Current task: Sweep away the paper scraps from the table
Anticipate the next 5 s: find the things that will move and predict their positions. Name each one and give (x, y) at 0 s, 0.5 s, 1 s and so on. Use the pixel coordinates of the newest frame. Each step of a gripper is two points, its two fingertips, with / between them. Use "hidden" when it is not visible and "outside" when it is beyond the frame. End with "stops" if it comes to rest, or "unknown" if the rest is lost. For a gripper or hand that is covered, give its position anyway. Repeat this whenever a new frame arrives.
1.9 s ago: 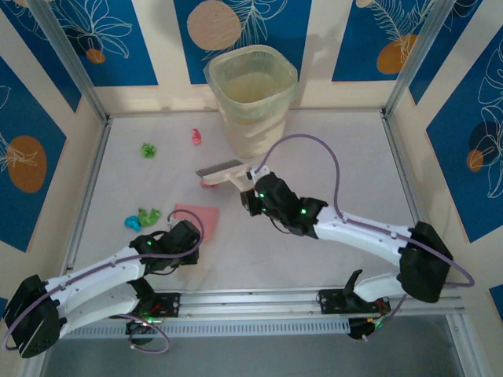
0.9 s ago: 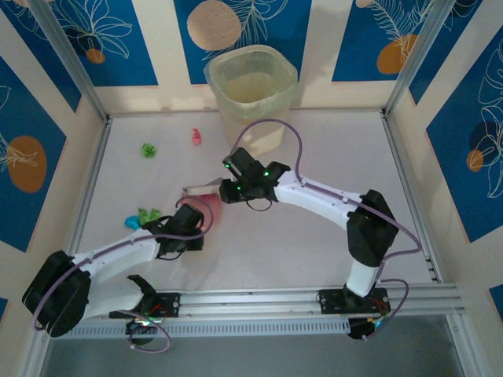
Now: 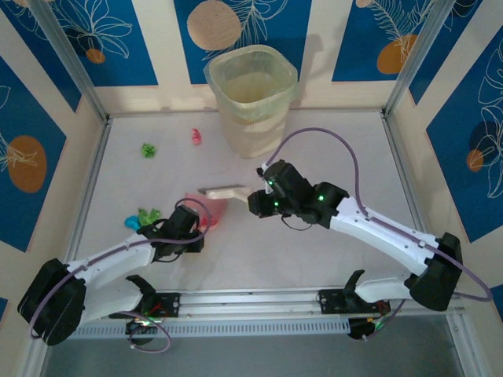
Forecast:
pink dustpan: (204, 215) (203, 211) (204, 207) (232, 165) (259, 119) (266, 82) (268, 60) (268, 47) (265, 43) (269, 47) (282, 62)
white hand brush with grey bristles: (228, 192) (280, 190) (286, 177) (289, 175) stops
pink paper scrap: (207, 221) (207, 218) (207, 214) (228, 172) (250, 125) (257, 90) (261, 69) (261, 58) hidden hidden hidden
robot's left gripper: (194, 240)/(200, 240) (194, 238)/(200, 238) (194, 235)/(200, 235) (213, 202)/(219, 203) (242, 150)/(249, 151) (256, 117)/(262, 115) (268, 84)/(271, 80) (271, 72)/(272, 66) (270, 74)/(270, 68) (267, 69)/(266, 63) (270, 66)/(269, 61)
robot's right gripper: (251, 202)/(257, 201) (290, 209)/(296, 208) (296, 200)/(302, 200) (299, 198)/(305, 198) stops

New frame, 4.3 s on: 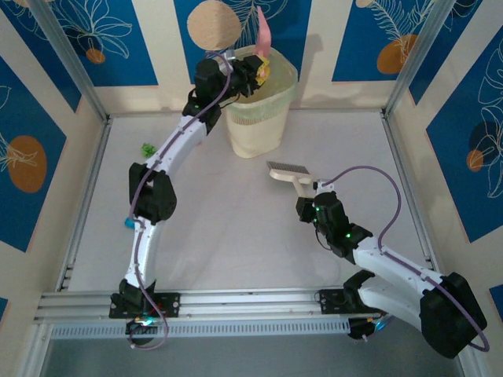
pink dustpan: (263, 42) (277, 56) (290, 71) (286, 113) (226, 176) (206, 208) (210, 214) (212, 217) stops
white hand brush with grey bristles: (292, 175) (292, 175) (292, 175) (292, 173) (294, 172) (296, 170) (266, 175) (218, 178) (195, 143) (189, 133) (193, 151)
robot's left gripper: (268, 67)/(267, 61) (267, 64)/(265, 59) (280, 73)/(280, 68) (281, 156)/(285, 155) (212, 212)/(218, 213) (194, 237)/(200, 239) (197, 240)/(203, 241) stops
robot's right gripper: (302, 198)/(307, 198) (302, 198)/(307, 198) (302, 198)/(307, 198) (303, 197)/(308, 197) (303, 197)/(309, 197) (309, 197)/(315, 198) (284, 205)/(290, 205) (237, 196)/(243, 195) (211, 157)/(216, 155) (200, 139)/(205, 137) (203, 163)/(208, 161)

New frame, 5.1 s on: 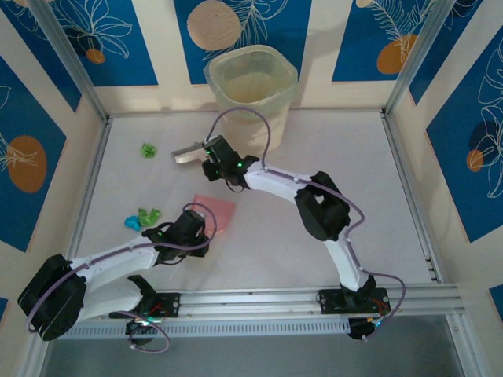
pink dustpan: (211, 218) (211, 218) (214, 218) (217, 218) (219, 218) (220, 218) (221, 217) (224, 215) (229, 210) (248, 163) (268, 116)
white hand brush with grey bristles: (194, 155) (209, 176) (225, 191) (226, 196) (232, 191) (230, 193) (232, 194) (246, 188) (288, 185) (284, 184) (280, 182)
pink paper scrap: hidden hidden (230, 199) hidden (213, 209) (213, 209) (214, 210) (215, 210) (217, 207) (238, 168) (259, 128)
robot's left gripper: (199, 242)/(205, 243) (199, 243)/(205, 244) (203, 243)/(209, 244) (206, 243)/(212, 243) (207, 243)/(213, 243) (207, 242)/(213, 243) (208, 243)/(214, 244) (208, 242)/(214, 243) (211, 238)/(216, 240) (214, 210)/(221, 212) (243, 152)/(251, 155)
robot's right gripper: (207, 167)/(212, 165) (224, 190)/(230, 188) (243, 206)/(249, 206) (249, 211)/(254, 212) (264, 205)/(268, 206) (259, 204)/(264, 205) (246, 208)/(252, 208) (266, 201)/(272, 200) (299, 204)/(305, 204) (296, 208)/(301, 208) (292, 207)/(298, 206)

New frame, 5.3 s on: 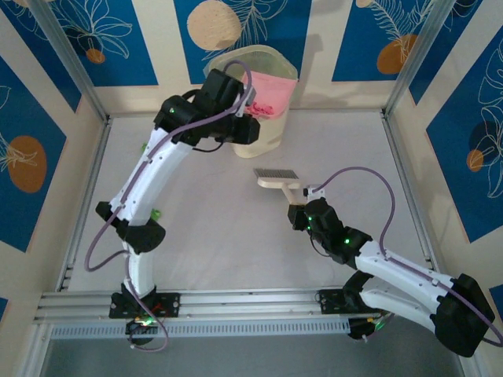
pink dustpan: (268, 98) (266, 76) (270, 56) (271, 46) (266, 45) (264, 44) (269, 49) (247, 109) (212, 175) (196, 217) (200, 226)
white hand brush with grey bristles: (279, 181) (279, 181) (279, 181) (279, 182) (279, 184) (279, 185) (279, 185) (278, 183) (273, 184) (257, 186) (213, 171)
pink paper scrap: (261, 108) (256, 86) (259, 69) hidden hidden hidden hidden hidden hidden hidden hidden
robot's left gripper: (248, 131)/(255, 132) (252, 101)/(257, 99) (270, 90)/(274, 86) (273, 75)/(274, 69) (270, 76)/(270, 71) (268, 73)/(267, 67) (277, 77)/(277, 73) (239, 154)/(243, 153) (196, 216)/(203, 216) (189, 247)/(195, 247) (192, 253)/(198, 253)
robot's right gripper: (292, 205)/(298, 205) (292, 205)/(298, 205) (292, 205)/(298, 205) (292, 206)/(298, 205) (292, 207)/(297, 207) (292, 208)/(297, 207) (292, 208)/(297, 207) (292, 206)/(298, 206) (291, 207)/(296, 206) (281, 210)/(286, 208) (240, 195)/(245, 192)

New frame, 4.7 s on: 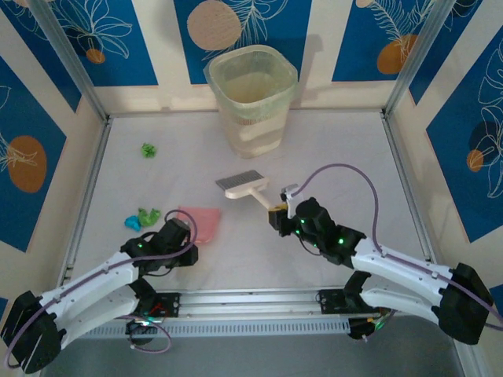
pink dustpan: (196, 228) (203, 224) (204, 221) (204, 221) (205, 222) (206, 223) (206, 223) (205, 223) (205, 223) (207, 223) (217, 226)
white hand brush with grey bristles: (245, 187) (185, 156) (163, 145) (152, 147) (158, 154) (176, 165) (178, 162) (173, 157) (172, 158) (194, 173) (230, 186)
green paper scrap: (149, 150) (149, 150) hidden hidden hidden (162, 159) hidden hidden (171, 166) (194, 181) (216, 194)
robot's left gripper: (189, 254)/(195, 254) (195, 250)/(201, 250) (196, 249)/(202, 249) (196, 249)/(202, 249) (197, 249)/(202, 249) (197, 250)/(203, 250) (197, 250)/(203, 250) (197, 250)/(203, 250) (198, 250)/(203, 251) (198, 251)/(204, 252) (206, 254)/(212, 255)
robot's right gripper: (270, 210)/(275, 208) (210, 174)/(215, 171) (188, 155)/(192, 151) (175, 151)/(178, 147) (182, 160)/(185, 157) (198, 171)/(202, 168) (212, 187)/(216, 183) (193, 168)/(198, 164) (189, 165)/(194, 162) (214, 185)/(218, 181) (249, 202)/(254, 201)

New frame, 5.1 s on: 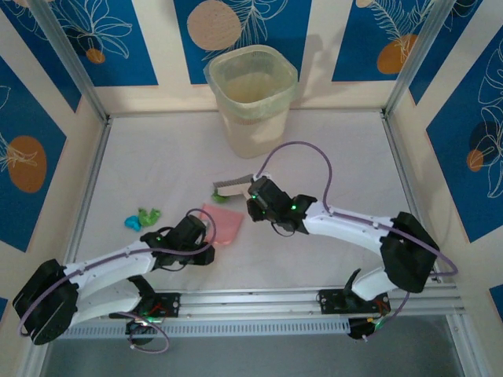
pink dustpan: (219, 227) (219, 226) (219, 225) (215, 220) (217, 208) (218, 196) (231, 161) (249, 115) (265, 83) (276, 59) (273, 43)
white hand brush with grey bristles: (237, 188) (238, 184) (235, 182) (222, 207) (254, 204) (285, 201) (293, 205) (284, 210) (273, 210) (269, 211) (268, 211)
green paper scrap: (220, 196) (220, 196) (220, 196) hidden hidden (213, 196) (222, 166) (237, 120) (255, 90) (269, 79) hidden
robot's left gripper: (206, 255)/(212, 255) (206, 259)/(212, 259) (207, 250)/(214, 250) (207, 245)/(213, 244) (206, 242)/(212, 242) (206, 233)/(212, 234) (210, 194)/(217, 196) (234, 146)/(241, 147) (255, 111)/(261, 109) (276, 87)/(279, 82) (274, 74)/(274, 67)
robot's right gripper: (252, 204)/(258, 202) (262, 201)/(268, 200) (251, 195)/(257, 194) (244, 217)/(250, 215) (265, 222)/(271, 220) (302, 221)/(308, 220) (311, 229)/(317, 229) (297, 235)/(303, 234) (287, 234)/(293, 234) stops

